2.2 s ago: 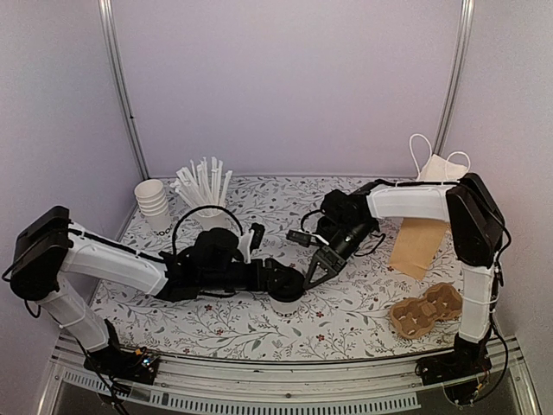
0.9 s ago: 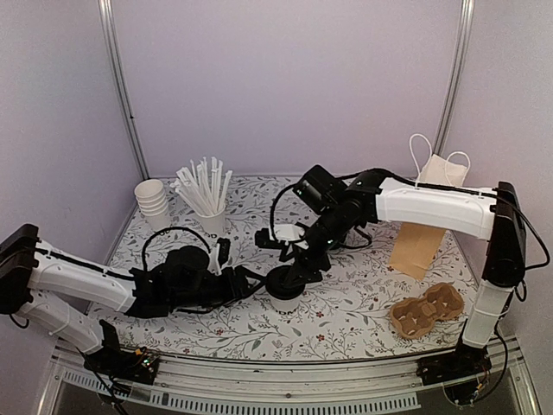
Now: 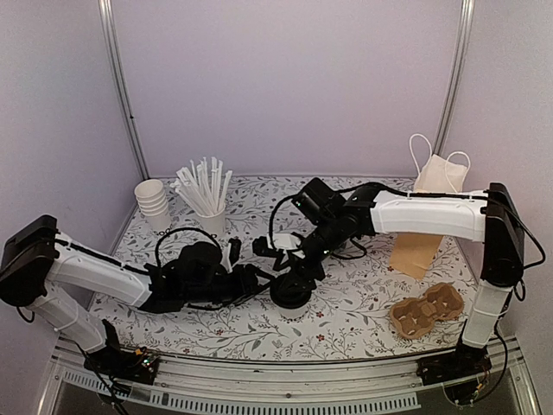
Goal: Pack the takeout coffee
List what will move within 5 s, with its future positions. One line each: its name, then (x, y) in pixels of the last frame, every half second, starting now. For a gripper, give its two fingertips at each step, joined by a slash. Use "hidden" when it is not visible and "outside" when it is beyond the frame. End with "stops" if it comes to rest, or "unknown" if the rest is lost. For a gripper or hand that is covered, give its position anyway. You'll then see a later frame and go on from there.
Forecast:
white coffee cup with black lid: (291, 297) (295, 299) (298, 303) (299, 302) (303, 299) (307, 304) (307, 304) (305, 304) (305, 304) (299, 307) (296, 309)
robot's left gripper: (262, 291)/(274, 284) (269, 289)/(281, 283) (264, 284)/(279, 281) (274, 277)/(293, 277) (288, 281)/(305, 283) (289, 301)/(304, 304) (282, 292)/(303, 295) (265, 310)/(278, 307) (276, 300)/(292, 294) (292, 289)/(307, 287) (281, 300)/(294, 296)
robot's right gripper: (281, 295)/(277, 271) (284, 295)/(280, 271) (292, 302)/(287, 278) (307, 305)/(300, 279) (313, 304)/(311, 274) (320, 303)/(314, 270) (339, 318)/(333, 287) (337, 273)/(337, 256) (333, 289)/(331, 281) (325, 295)/(324, 289) (310, 279)/(312, 273)

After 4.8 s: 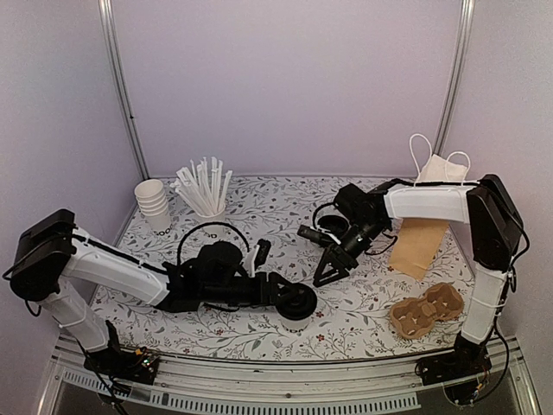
white coffee cup with black lid: (296, 308) (295, 309) (295, 310) (291, 310) (288, 311) (288, 311) (286, 311) (282, 311) (281, 307) stops
robot's left gripper: (284, 295)/(298, 292) (279, 297)/(292, 293) (279, 298)/(293, 294) (275, 298)/(287, 295) (272, 299)/(285, 297) (273, 300)/(284, 298) (272, 301)/(283, 298) (259, 305)/(279, 303) (245, 292)/(271, 289) (262, 264)/(284, 271) (274, 286)/(290, 293)
robot's right gripper: (316, 285)/(316, 279) (324, 302)/(323, 296) (318, 321)/(315, 316) (309, 316)/(310, 312) (307, 312)/(309, 308) (307, 313)/(311, 311) (306, 312)/(312, 311) (297, 282)/(304, 270) (301, 279)/(308, 266) (318, 276)/(321, 257) (321, 286)/(323, 268)

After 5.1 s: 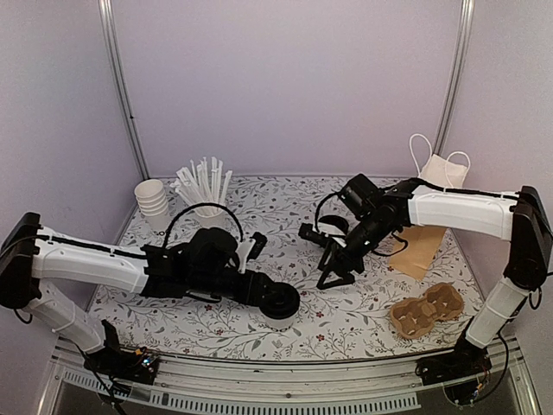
white coffee cup with black lid: (280, 306) (275, 303) (279, 305) (279, 305) (279, 305) (277, 305) (271, 308) (269, 308) (272, 306) (276, 306) (278, 307)
robot's left gripper: (266, 289)/(280, 292) (257, 291)/(269, 287) (262, 291)/(275, 288) (262, 292)/(275, 289) (262, 292)/(274, 289) (262, 293)/(274, 289) (244, 291)/(263, 287) (241, 297)/(262, 295) (253, 298)/(272, 296) (258, 300)/(274, 297) (261, 301)/(275, 297)
robot's right gripper: (319, 287)/(321, 269) (304, 296)/(304, 288) (298, 296)/(299, 293) (297, 301)/(297, 297) (297, 306)/(300, 305) (297, 308)/(302, 308) (296, 281)/(305, 272) (301, 282)/(310, 272) (299, 282)/(306, 273) (298, 297)/(299, 290) (293, 313)/(296, 302)

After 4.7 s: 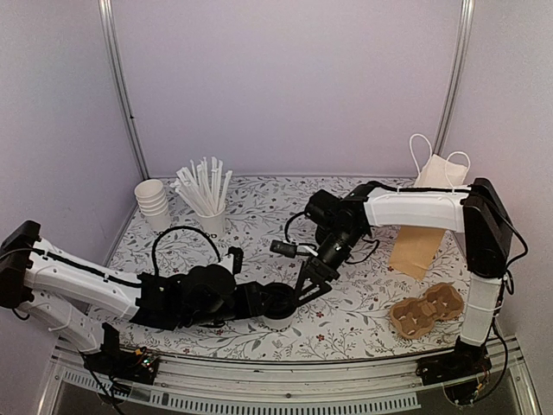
robot's left gripper: (259, 300)/(275, 297) (261, 301)/(276, 297) (261, 301)/(276, 297) (253, 294)/(272, 293) (257, 261)/(283, 271) (232, 234)/(268, 255) (232, 234)/(259, 256) (267, 278)/(290, 305) (266, 281)/(293, 304) stops
robot's right gripper: (296, 306)/(296, 297) (292, 314)/(296, 303) (293, 316)/(299, 306) (295, 303)/(296, 287) (312, 273)/(311, 252) (358, 233)/(358, 206) (352, 256)/(352, 231) (352, 255)/(355, 229) (352, 256)/(354, 229) (350, 259)/(353, 233) (349, 262)/(352, 237)

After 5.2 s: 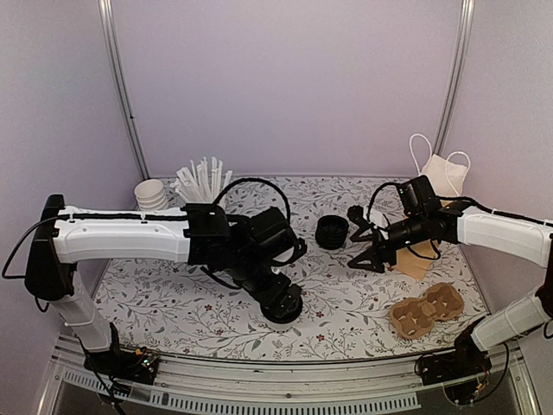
white coffee cup with black lid: (281, 310) (282, 309) (276, 310) (276, 310) (276, 310) (269, 306) (207, 271) (150, 249) (146, 252) stops
robot's left gripper: (266, 287)/(295, 309) (265, 281)/(297, 306) (271, 284)/(301, 310) (264, 284)/(294, 310) (265, 289)/(291, 310) (264, 289)/(288, 309) (188, 252)/(213, 262) (130, 235)/(154, 236) (129, 240)/(160, 240) (133, 201)/(167, 201) (246, 241)/(275, 258)
robot's right gripper: (349, 265)/(352, 240) (350, 267)/(352, 242) (349, 266)/(352, 242) (349, 267)/(351, 243) (349, 268)/(351, 244) (349, 269)/(351, 244) (349, 268)/(351, 244) (349, 268)/(352, 244) (349, 268)/(352, 244) (352, 201)/(357, 174) (408, 177)/(422, 161)

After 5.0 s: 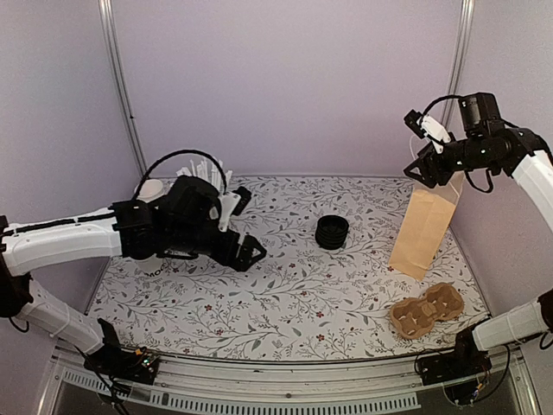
brown paper bag with white handles: (429, 218) (419, 224) (409, 230) (377, 238) (343, 244) (327, 246) stops
brown pulp cup carrier: (426, 310) (426, 310) (426, 310) (426, 310) (426, 310) (426, 310) (426, 310) (426, 310) (425, 307) (420, 290) (419, 278)
stack of black lids: (332, 233) (332, 233) (332, 233) (327, 232) (318, 229) hidden hidden hidden hidden hidden hidden
robot's left gripper: (237, 239)/(266, 254) (297, 250)/(324, 275) (232, 215)/(265, 231) (195, 209)/(231, 221) (194, 209)/(230, 220) (201, 215)/(236, 225) (243, 209)/(279, 217) (246, 213)/(281, 224) (242, 218)/(276, 229) stops
robot's right gripper: (405, 173)/(419, 157) (425, 203)/(436, 189) (409, 219)/(409, 219) (374, 221)/(374, 220) (341, 231)/(341, 230) (305, 222)/(302, 212) (395, 168)/(397, 159) (430, 272)/(433, 257) (441, 301)/(441, 284) (429, 275)/(433, 261) (422, 241)/(431, 230)

